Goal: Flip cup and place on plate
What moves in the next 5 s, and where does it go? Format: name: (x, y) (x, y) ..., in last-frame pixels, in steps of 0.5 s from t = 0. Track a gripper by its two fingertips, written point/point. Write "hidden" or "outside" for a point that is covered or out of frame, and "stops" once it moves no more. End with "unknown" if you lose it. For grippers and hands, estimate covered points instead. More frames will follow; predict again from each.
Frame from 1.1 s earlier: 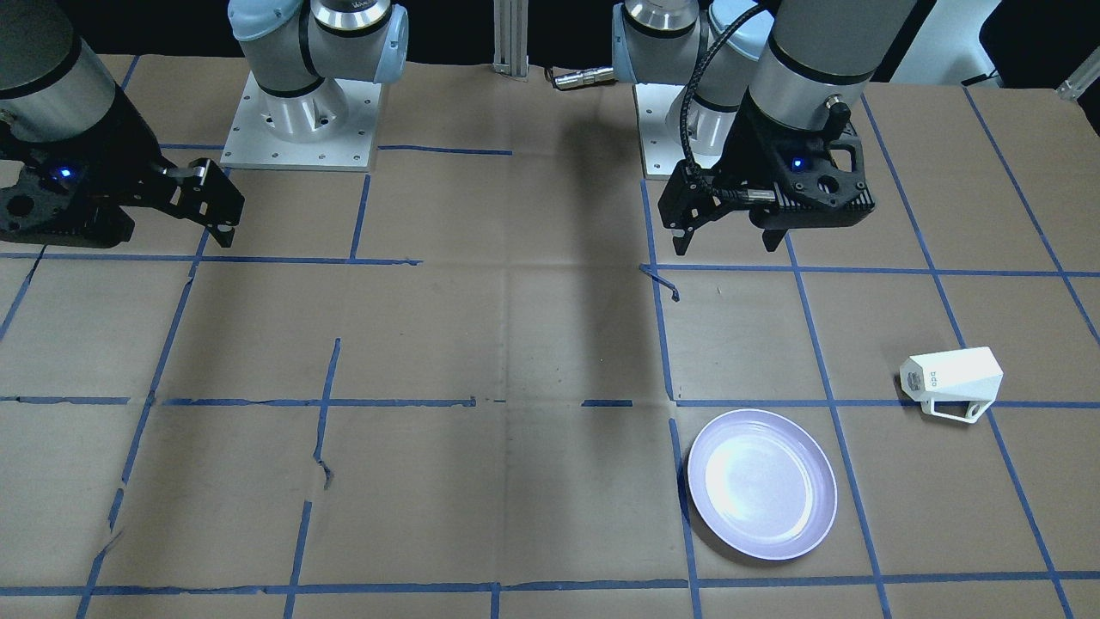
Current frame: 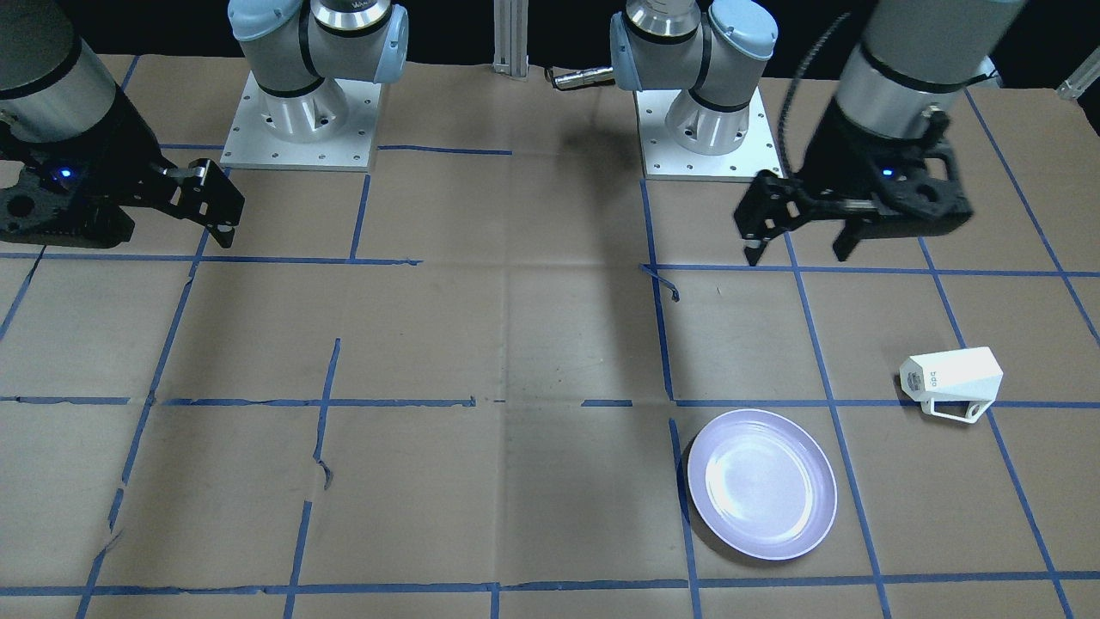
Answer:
white faceted cup with handle: (951, 380) (951, 380) (951, 380) (951, 380) (951, 380) (951, 380) (951, 380) (951, 381) (966, 371) (1017, 335) (971, 372)
robot's left gripper: (835, 255)/(755, 259) (1057, 281)/(982, 280) outside outside (1053, 348)/(1055, 329) (989, 371)/(1000, 346) (969, 379)/(985, 351) (970, 380)/(978, 368) (987, 366)/(988, 365) (1044, 328)/(1046, 327) (1036, 336)/(1036, 335)

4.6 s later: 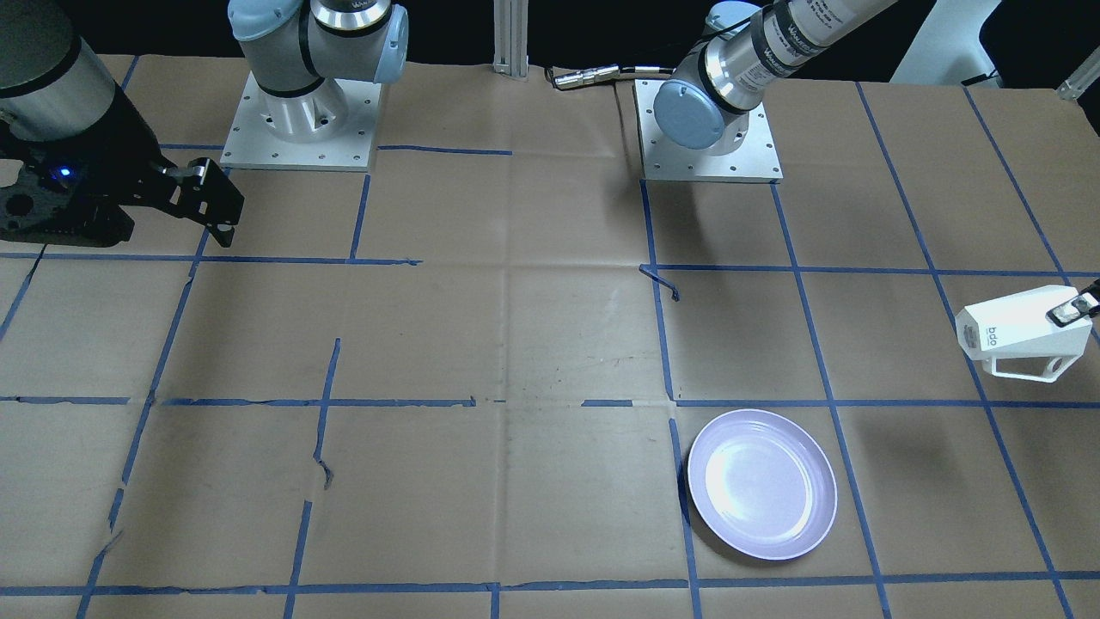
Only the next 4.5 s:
white faceted cup with handle: (1023, 330) (964, 378) (905, 426) (856, 448) (809, 466) (779, 471) (772, 461) stops
robot's left gripper: (1048, 324)/(1050, 323) (1025, 345)/(1025, 345) (905, 422)/(902, 422) (802, 444)/(799, 444) (770, 482)/(767, 482) (751, 477)/(748, 477) (763, 472)/(737, 473) (805, 436)/(735, 440) (808, 357)/(725, 358) (767, 262)/(683, 261)

